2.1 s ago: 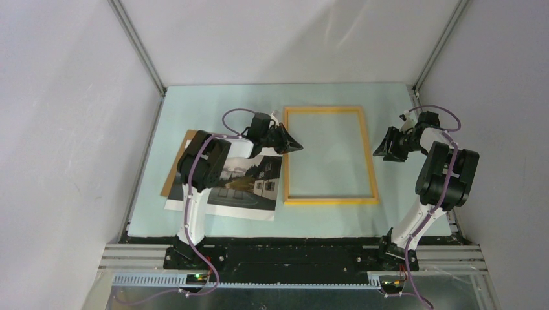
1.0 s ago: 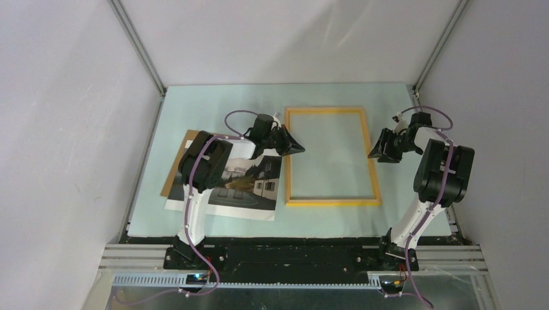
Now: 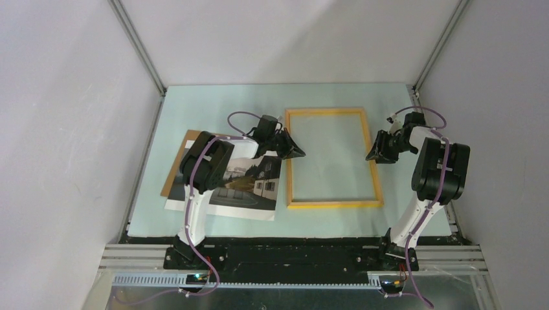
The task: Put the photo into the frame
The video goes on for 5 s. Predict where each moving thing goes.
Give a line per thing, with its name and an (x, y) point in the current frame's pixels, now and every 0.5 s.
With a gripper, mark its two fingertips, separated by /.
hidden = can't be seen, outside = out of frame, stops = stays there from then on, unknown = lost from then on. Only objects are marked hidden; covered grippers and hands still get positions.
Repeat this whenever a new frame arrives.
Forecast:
wooden picture frame: (331, 158) (331, 158) (328, 159) (323, 160) (318, 160) stops
brown backing board: (224, 170) (224, 170) (222, 171) (218, 172) (214, 173) stops
robot's left gripper: (305, 155)/(305, 155) (305, 155)/(305, 155) (302, 158)/(302, 158) (295, 158)/(295, 158) (291, 159)/(291, 159) stops
robot's right gripper: (367, 159)/(374, 162) (367, 159)/(374, 162) (366, 160)/(372, 162) (357, 161)/(363, 163) (353, 162)/(359, 164) (351, 162)/(359, 164) (349, 161)/(359, 164) (349, 156)/(360, 158) (337, 141)/(348, 141) (315, 137)/(324, 136) (305, 144)/(314, 143)

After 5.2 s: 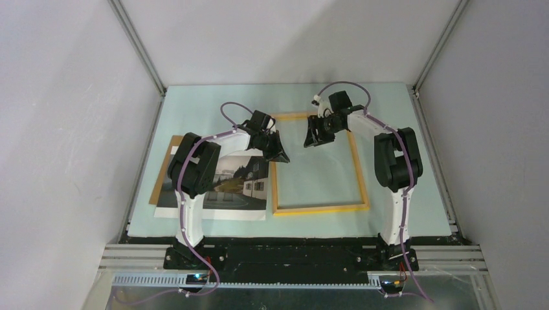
robot's left gripper: (289, 161)/(289, 161) (289, 161)/(289, 161) (287, 163)/(290, 162) (281, 166)/(293, 162) (275, 159)/(291, 156) (270, 154)/(287, 151) (262, 147)/(280, 145) (267, 135)/(284, 135) (268, 133)/(285, 135) (263, 132)/(280, 133) (257, 131)/(274, 132)
robot's right gripper: (305, 146)/(313, 145) (305, 152)/(313, 151) (306, 152)/(314, 151) (306, 152)/(314, 151) (306, 152)/(315, 151) (307, 152)/(315, 152) (312, 140)/(326, 138) (343, 136)/(359, 136) (352, 145)/(365, 145) (354, 152)/(361, 152) (359, 152)/(361, 151)

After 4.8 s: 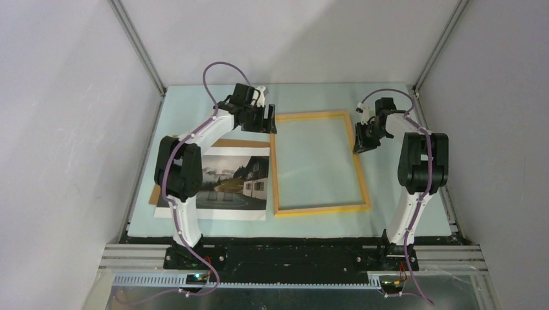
wooden picture frame: (318, 162) (327, 163) (333, 161) (330, 166) (326, 169) (324, 170) (324, 170) (324, 170) (324, 170) (324, 168) (329, 164)
printed photo of a house: (216, 182) (216, 182) (216, 182) (205, 189) (196, 195) stops
brown backing board: (213, 174) (213, 174) (213, 174) (203, 180) (196, 185) stops
robot's left gripper: (259, 130)/(276, 132) (256, 132)/(273, 135) (258, 129)/(274, 132) (262, 129)/(278, 132) (267, 134)/(282, 137) (275, 139)/(288, 142) (279, 140)/(282, 140) (278, 137)/(280, 138) (274, 137)/(290, 138) (279, 140)/(292, 140) (280, 142)/(290, 142)
robot's right gripper: (355, 152)/(358, 152) (366, 150)/(368, 150) (369, 142)/(371, 141) (358, 141)/(359, 139) (350, 142)/(351, 140) (348, 141)/(349, 139) (348, 141)/(349, 139) (348, 141)/(349, 139) (348, 141)/(349, 139) (348, 141)/(349, 139) (346, 133)/(348, 132)

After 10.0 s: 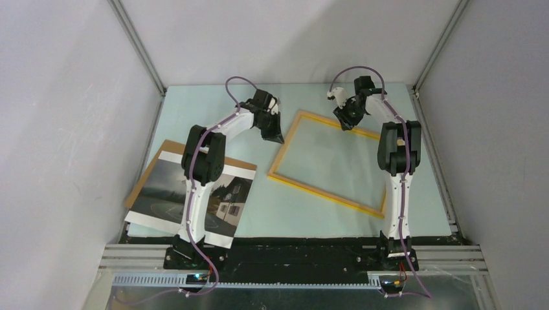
wooden picture frame: (338, 160) (338, 160) (338, 160) (338, 160) (338, 160) (338, 160) (340, 161) (342, 163) (343, 164) (344, 164) (350, 166)
robot's left gripper: (284, 142)/(284, 142) (280, 143)/(280, 143) (273, 144)/(285, 141) (281, 139)/(295, 135) (284, 141)/(297, 137) (285, 141)/(298, 137) (285, 146)/(297, 142) (287, 151)/(297, 147) (288, 152)/(298, 147) (288, 152)/(298, 147) (296, 157)/(306, 152)
robot's right gripper: (344, 129)/(348, 124) (353, 124)/(364, 119) (361, 138)/(374, 136) (370, 156)/(385, 159) (375, 165)/(390, 168) (376, 166)/(392, 170) (378, 165)/(394, 171) (380, 165)/(398, 170) (381, 166)/(398, 170) (381, 165)/(398, 170) (376, 160)/(391, 166)

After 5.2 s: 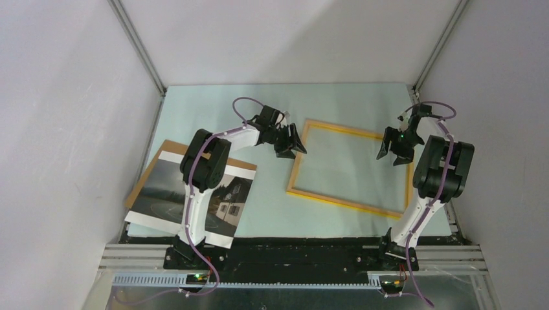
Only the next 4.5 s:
robot's right gripper: (378, 158)/(393, 164) (389, 159)/(406, 164) (392, 164)/(408, 168) (391, 165)/(408, 170) (386, 165)/(402, 170) (378, 163)/(393, 168) (368, 162)/(381, 166) (355, 161)/(366, 165) (341, 158)/(351, 161) (330, 157)/(339, 159)

